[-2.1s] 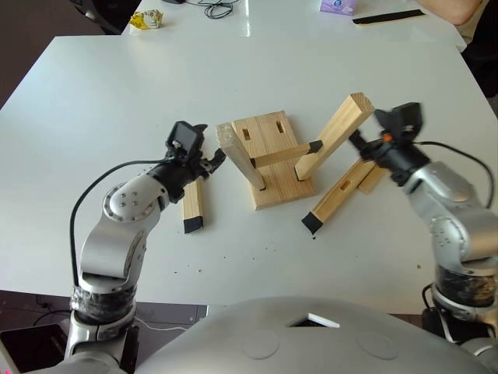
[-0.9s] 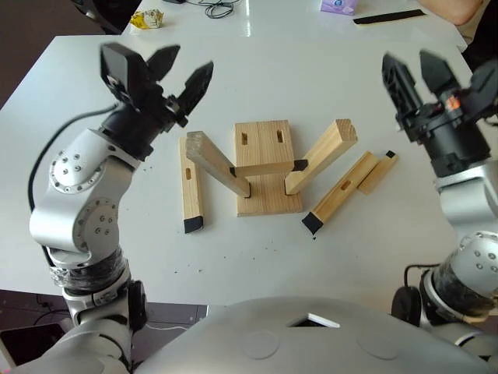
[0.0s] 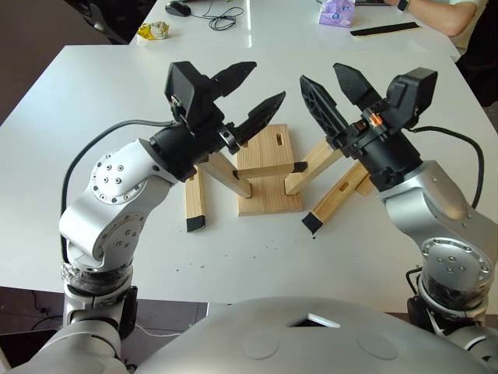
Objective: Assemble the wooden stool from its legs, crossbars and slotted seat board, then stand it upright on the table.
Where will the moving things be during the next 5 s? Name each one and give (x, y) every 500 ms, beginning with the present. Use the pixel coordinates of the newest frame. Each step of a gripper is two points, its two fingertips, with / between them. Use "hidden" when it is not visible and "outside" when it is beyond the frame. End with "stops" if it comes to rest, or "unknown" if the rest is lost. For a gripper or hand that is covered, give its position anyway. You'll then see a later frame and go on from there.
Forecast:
partly assembled wooden stool: (271, 165) (270, 156) (270, 156) (281, 148) (284, 145) (279, 144) (280, 141) (289, 136) (297, 132) (292, 135) (286, 138)
left gripper: (257, 64)/(286, 92) (187, 34)/(219, 55) (152, 107)/(181, 128) (178, 90)/(203, 114) (180, 97)/(205, 118) (186, 102)/(210, 123) (202, 100)/(224, 122) (212, 102)/(234, 125) (222, 104)/(245, 127) (217, 106)/(240, 129) (212, 108)/(236, 132)
right gripper: (302, 76)/(335, 64) (472, 0)/(496, 0) (439, 114)/(478, 126) (402, 104)/(434, 117) (399, 110)/(428, 120) (371, 127)/(401, 123) (338, 135)/(366, 120) (341, 131)/(368, 114) (345, 126)/(369, 108) (328, 97)/(357, 86) (312, 67)/(344, 64)

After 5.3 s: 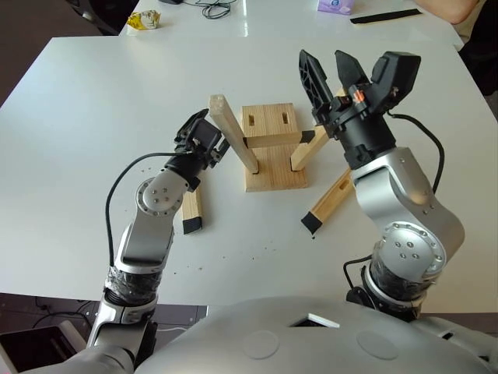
partly assembled wooden stool: (283, 139) (296, 138) (308, 139) (308, 139) (308, 139) (308, 139) (308, 139) (305, 140) (302, 141) (287, 136) (273, 131)
left gripper: (209, 109)/(233, 133) (229, 114)/(249, 139) (240, 110)/(257, 136) (247, 105)/(258, 134) (248, 103)/(259, 134) (217, 100)/(232, 127) (164, 97)/(188, 117) (191, 108)/(212, 130) (238, 122)/(254, 149) (194, 93)/(216, 117) (150, 65)/(178, 86)
right gripper: (302, 50)/(337, 51) (279, 0)/(317, 0) (312, 92)/(335, 104) (308, 74)/(333, 88) (306, 88)/(329, 100) outside outside outside (354, 120)/(379, 82) (401, 127)/(428, 112) (447, 135)/(476, 142)

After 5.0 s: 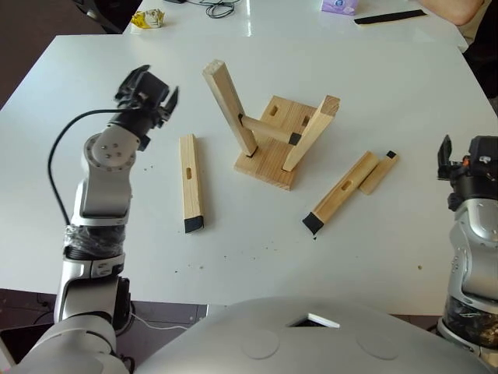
partly assembled wooden stool: (273, 131) (284, 135) (298, 139) (298, 139) (293, 143) (286, 144) (276, 141) (289, 146) (285, 146) (282, 146) (278, 147)
slotted wooden leg with black tip: (341, 192) (341, 192) (341, 192) (341, 192) (341, 192) (341, 192) (341, 192) (341, 192) (338, 196) (335, 212) (343, 216)
short wooden crossbar with black tip: (378, 172) (378, 172) (378, 172) (378, 172) (378, 172) (378, 172) (378, 172) (378, 172) (378, 172) (384, 175) (393, 179)
left gripper: (150, 65)/(178, 86) (217, 82)/(235, 114) (146, 102)/(174, 115) (212, 77)/(234, 100) (168, 87)/(194, 104) (148, 100)/(176, 113) (211, 120)/(233, 140) (216, 128)/(237, 146) (217, 124)/(237, 144) (219, 124)/(237, 146) (215, 126)/(234, 147)
right gripper: (447, 135)/(476, 142) (406, 120)/(436, 125) (415, 125)/(445, 131) (416, 103)/(446, 115) outside outside (322, 149)/(348, 134) (334, 157)/(359, 149) (316, 168)/(338, 171) (310, 190)/(331, 187) (307, 195)/(328, 182)

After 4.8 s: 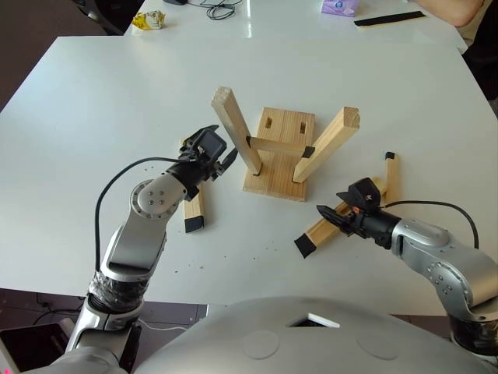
partly assembled wooden stool: (282, 146) (272, 149) (277, 152) (279, 153) (279, 153) (279, 153) (279, 153) (279, 153) (279, 153) (279, 153) (283, 150)
slotted wooden leg with black tip: (342, 217) (345, 215) (346, 216) (353, 215) (366, 216) (378, 219) (384, 220) (390, 221) stops
left gripper: (219, 125)/(238, 146) (209, 126)/(229, 147) (214, 125)/(233, 147) (216, 124)/(235, 146) (215, 125)/(234, 146) (213, 129)/(232, 150) (215, 149)/(230, 170) (217, 168)/(228, 191) (245, 185)/(256, 208) (281, 200)/(291, 224) (258, 182)/(267, 204)
right gripper: (317, 206)/(337, 194) (293, 179)/(315, 164) (274, 216)/(292, 198) (280, 250)/(294, 228) (309, 259)/(321, 235) (337, 246)/(349, 222) (342, 206)/(359, 185) (348, 167)/(368, 148) (329, 139)/(350, 122) (305, 115)/(324, 98) (324, 135)/(335, 111)

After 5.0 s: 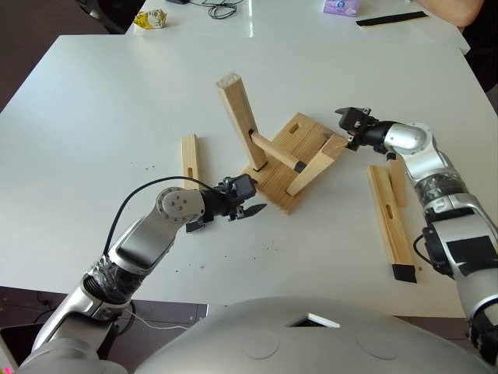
partly assembled wooden stool: (283, 150) (290, 127) (283, 135) (280, 138) (280, 138) (278, 138) (284, 132) (284, 132) (283, 133) (280, 138) (285, 141)
left gripper: (258, 182)/(267, 204) (239, 141)/(251, 160) (229, 100)/(246, 118) (236, 130)/(247, 153) (253, 182)/(257, 208) (257, 175)/(262, 200) (249, 144)/(258, 170) (241, 137)/(249, 161) (240, 142)/(247, 166) (238, 137)/(243, 162) (247, 150)/(253, 174)
right gripper: (324, 135)/(335, 111) (324, 160)/(331, 133) (306, 152)/(317, 128) (329, 143)/(345, 122) (337, 141)/(351, 120) (322, 154)/(333, 130) (306, 174)/(312, 147) (307, 153)/(317, 125) (323, 168)/(331, 143) (304, 180)/(311, 154) (308, 171)/(318, 145)

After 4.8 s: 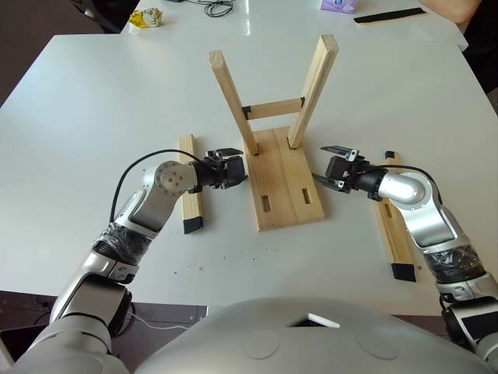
partly assembled wooden stool: (279, 143) (295, 138) stops
slotted wooden leg with black tip: (391, 221) (391, 221) (391, 221) (391, 221) (391, 221) (391, 221) (391, 221) (391, 221) (388, 213) (383, 198) (375, 186)
left gripper: (244, 152)/(248, 176) (253, 146)/(259, 171) (237, 135)/(246, 157) (236, 132)/(247, 155) (239, 132)/(251, 154) (231, 135)/(245, 156) (222, 139)/(238, 159) (220, 142)/(237, 161) (223, 143)/(239, 162) (228, 143)/(244, 163) (235, 140)/(249, 161)
right gripper: (312, 174)/(321, 148) (303, 166)/(314, 140) (343, 150)/(362, 124) (342, 175)/(356, 149) (322, 195)/(333, 168) (372, 175)/(377, 161) (412, 177)/(414, 172) (401, 209)/(413, 194) (384, 218)/(400, 195) (366, 210)/(382, 186) (360, 183)/(382, 168)

